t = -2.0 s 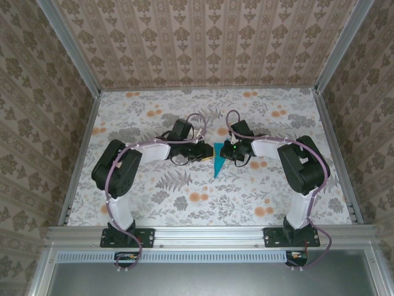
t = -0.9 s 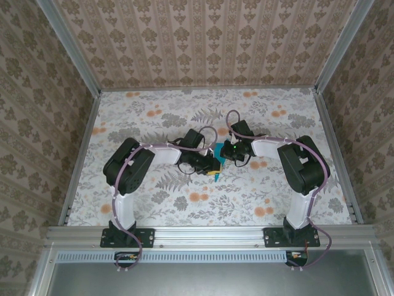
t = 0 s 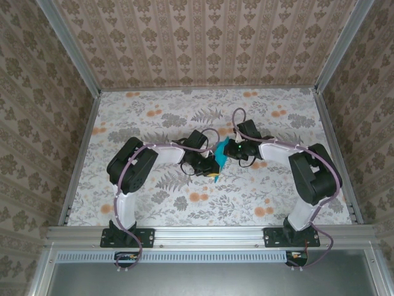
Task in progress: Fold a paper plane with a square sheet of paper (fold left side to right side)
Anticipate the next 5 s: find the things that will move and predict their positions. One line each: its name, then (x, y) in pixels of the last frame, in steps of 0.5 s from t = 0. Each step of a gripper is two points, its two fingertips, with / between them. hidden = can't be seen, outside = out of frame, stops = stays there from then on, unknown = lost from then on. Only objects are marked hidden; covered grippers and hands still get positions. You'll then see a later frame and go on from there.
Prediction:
robot's right gripper: (225, 153)/(225, 153) (220, 160)/(220, 160) (221, 162)/(221, 162) (221, 162)/(222, 162) (224, 160)/(224, 160) (228, 156)/(228, 156) (230, 153)/(230, 153) (233, 148)/(233, 148) (233, 146)/(233, 146) (238, 139)/(238, 139) (237, 138)/(238, 139)

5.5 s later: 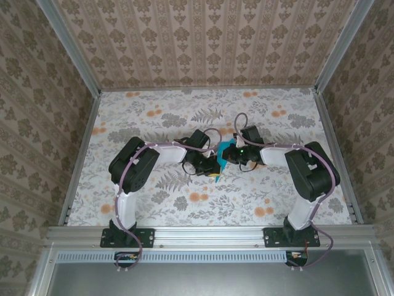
robot's left gripper: (219, 175)/(219, 175) (217, 173)/(219, 173) (219, 179)/(221, 179) (218, 182)/(220, 181) (218, 182)/(219, 182) (216, 183)/(217, 183) (221, 173)/(221, 173) (219, 181)/(220, 181) (216, 183)/(217, 183) (206, 179)/(209, 178) (188, 153)/(197, 153)
robot's right gripper: (222, 157)/(223, 157) (223, 159)/(223, 160) (223, 159)/(223, 160) (223, 159)/(223, 160) (223, 160)/(224, 160) (223, 160)/(224, 160) (223, 160)/(224, 160) (224, 160)/(224, 160) (224, 160)/(224, 161) (226, 149)/(233, 152) (224, 152)/(238, 156)

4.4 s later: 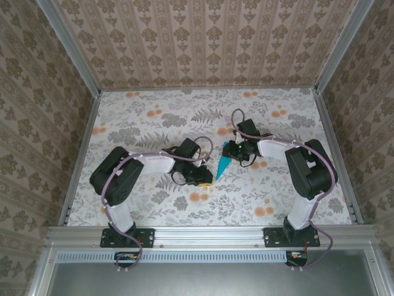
teal paper plane: (225, 158) (227, 157) (222, 154) (220, 154) (227, 163) (229, 166) (228, 166) (227, 167) (228, 168) (227, 166) (227, 138)
robot's left gripper: (209, 184)/(212, 183) (192, 157)/(200, 157) (181, 149)/(190, 150) (172, 143)/(184, 143) (170, 143)/(182, 142) (158, 139)/(177, 138) (148, 141)/(167, 137) (147, 141)/(166, 137) (146, 141)/(165, 137) (145, 141)/(164, 137) (141, 131)/(162, 131)
robot's right gripper: (224, 154)/(229, 156) (227, 148)/(240, 151) (226, 159)/(231, 159) (218, 151)/(218, 151) (231, 168)/(236, 169) (226, 162)/(239, 163) (223, 174)/(237, 174) (223, 173)/(232, 173) (226, 174)/(230, 174) (227, 173)/(228, 173) (228, 141)/(229, 141)

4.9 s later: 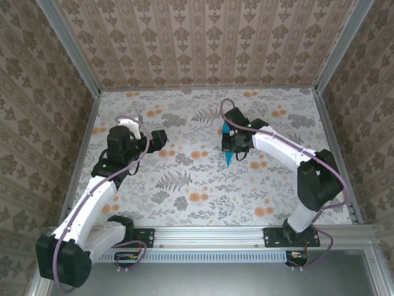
teal paper plane: (228, 142) (222, 125) (221, 129) stops
robot's left gripper: (143, 134)/(163, 132) (140, 131)/(161, 133) (140, 131)/(161, 134) (140, 132)/(161, 135) (140, 136)/(162, 137) (140, 133)/(161, 134) (135, 133)/(157, 131) (127, 131)/(149, 128) (119, 133)/(143, 133) (118, 133)/(142, 133) (114, 135)/(139, 135)
robot's right gripper: (228, 148)/(229, 148) (223, 131)/(223, 131) (221, 136)/(222, 136) (220, 138)/(224, 138) (219, 139)/(223, 138) (217, 139)/(224, 138) (226, 135)/(239, 134) (251, 137)/(274, 138) (272, 148)/(295, 151) (267, 139)/(289, 140) (264, 138)/(285, 138)

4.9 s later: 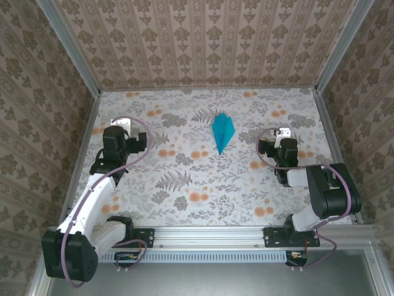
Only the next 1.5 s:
robot's left gripper: (115, 133)/(140, 133) (114, 147)/(137, 149) (116, 144)/(138, 145) (122, 143)/(143, 144)

